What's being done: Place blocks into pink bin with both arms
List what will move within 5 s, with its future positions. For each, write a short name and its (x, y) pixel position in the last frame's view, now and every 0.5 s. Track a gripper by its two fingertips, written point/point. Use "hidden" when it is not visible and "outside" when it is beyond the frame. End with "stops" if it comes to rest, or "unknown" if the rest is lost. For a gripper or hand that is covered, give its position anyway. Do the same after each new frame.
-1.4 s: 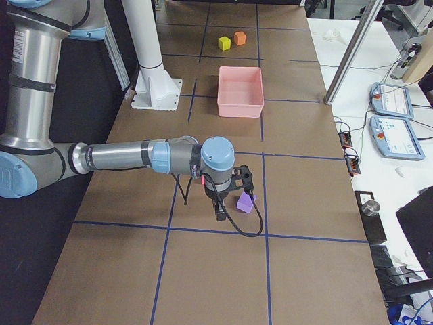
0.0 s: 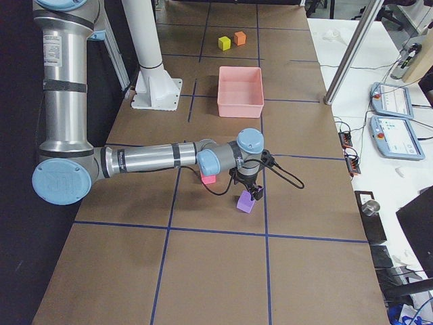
purple block: (246, 202) (246, 202) (246, 202) (246, 202) (245, 202) (244, 193) (245, 159) (244, 123) (235, 85) (234, 85) (233, 91)
robot's left gripper: outside/(234, 3) outside/(234, 3) outside/(234, 3) outside/(234, 3) outside/(234, 3) outside/(234, 3) outside/(234, 3) outside/(236, 3) outside/(242, 3) (249, 3)/(244, 9) (249, 20)/(243, 25)
robot's right gripper: (237, 184)/(252, 199) (234, 189)/(252, 200) (241, 190)/(258, 200) (241, 193)/(259, 203) (236, 198)/(252, 208) (239, 195)/(250, 203) (245, 165)/(252, 175) (242, 116)/(242, 126) (235, 79)/(232, 87) (233, 66)/(229, 77) (233, 69)/(230, 80)

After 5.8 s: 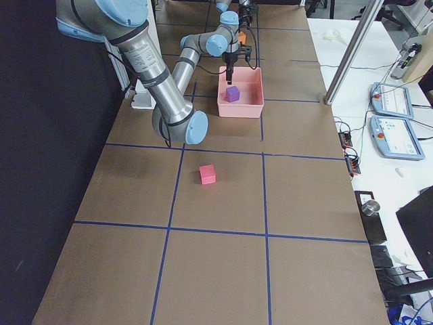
orange block: (239, 39) (239, 39) (240, 38) (240, 38) (243, 37) (254, 34) (252, 45) (240, 65) (231, 82) stops
robot's left gripper: (247, 29)/(238, 33) (243, 33)/(234, 35) (240, 37)/(232, 39) (238, 40)/(231, 41) (244, 36)/(239, 38) (258, 31)/(254, 34) (253, 48)/(251, 52) (241, 64)/(238, 71) stops
robot's right gripper: (231, 73)/(230, 84) (230, 75)/(229, 86) (230, 76)/(228, 87) (230, 77)/(228, 88) (233, 78)/(232, 90) (234, 87)/(237, 100) (232, 105)/(239, 118) (224, 128)/(231, 143) (219, 144)/(223, 160) (211, 155)/(215, 171) (206, 164)/(210, 179)

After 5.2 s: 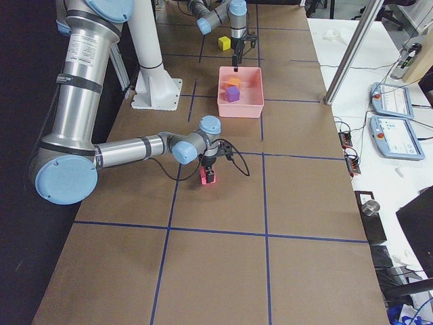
red-pink block: (208, 175) (211, 163) (218, 144) (229, 116) (231, 111) (233, 105) (234, 102) stops
robot's left gripper: (240, 64)/(237, 72) (239, 63)/(235, 70) (239, 55)/(233, 62) (244, 42)/(236, 48) (245, 28)/(236, 33) (240, 25)/(230, 29) (233, 26)/(224, 30) (229, 33)/(220, 37) (227, 38)/(219, 42) (226, 42)/(217, 46) (225, 45)/(220, 46)
robot's right gripper: (204, 167)/(208, 182) (205, 166)/(208, 176) (214, 140)/(217, 150) (228, 101)/(228, 110) (232, 78)/(230, 86) (230, 75)/(228, 86) (228, 79)/(226, 90) (228, 81)/(226, 92) (227, 82)/(225, 93) (227, 82)/(225, 94) (232, 83)/(232, 94)

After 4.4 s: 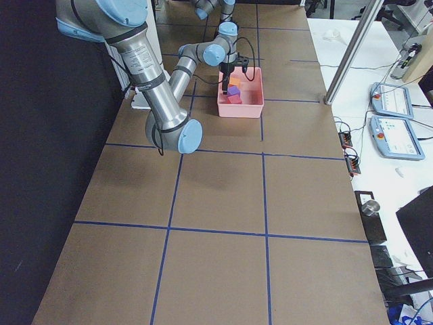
yellow block: hidden hidden hidden hidden (252, 67) (253, 88) stops
robot's left gripper: (226, 41)/(217, 45) (224, 45)/(218, 47) (240, 41)/(235, 43) (251, 45)/(249, 49) (250, 67)/(249, 72) (251, 61)/(249, 69) (261, 37)/(256, 43) (260, 6)/(255, 12) outside/(241, 3) outside outside
robot's right gripper: (227, 83)/(225, 94) (231, 82)/(230, 94) (240, 91)/(242, 103) (246, 111)/(253, 125) (245, 137)/(255, 153) (237, 157)/(247, 175) (221, 179)/(228, 201) (210, 191)/(214, 214) stops

